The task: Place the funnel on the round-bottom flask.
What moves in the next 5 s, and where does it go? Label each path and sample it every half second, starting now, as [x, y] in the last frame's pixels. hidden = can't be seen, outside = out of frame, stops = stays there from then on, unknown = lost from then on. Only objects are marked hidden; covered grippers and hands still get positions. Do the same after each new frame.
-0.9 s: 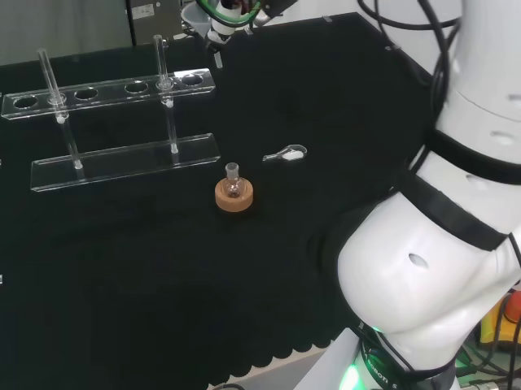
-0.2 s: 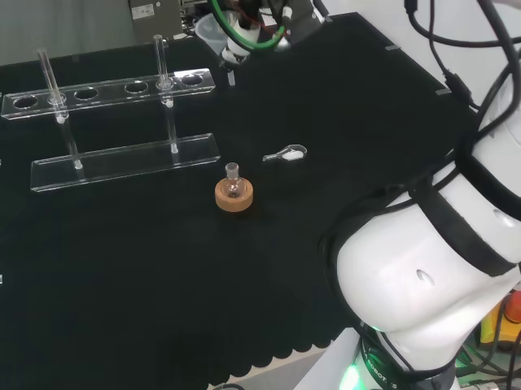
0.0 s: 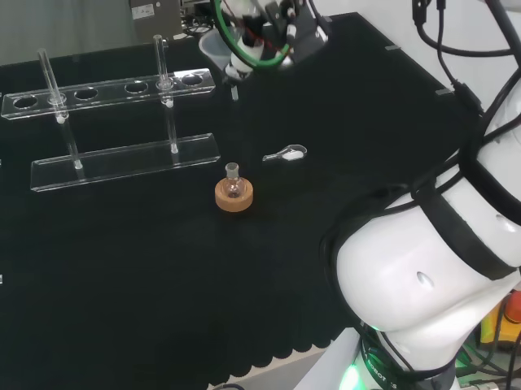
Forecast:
translucent plastic funnel: [221, 59] [227, 88] [229, 109] [227, 121] [226, 127] [225, 129] [224, 132] [223, 134] [224, 137] stops
robot's hand: [242, 59] [246, 94] [247, 112] [243, 123] [242, 129] [241, 131] [240, 134] [238, 136] [239, 138] stops

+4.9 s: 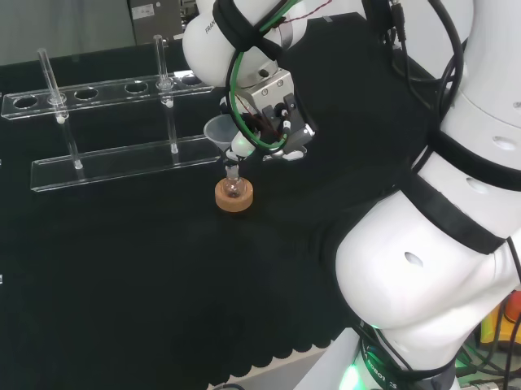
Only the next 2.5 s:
translucent plastic funnel: [224, 141] [225, 142] [226, 145] [226, 149] stops
robot's hand: [240, 142] [239, 143] [241, 146] [239, 144] [236, 139] [236, 126]

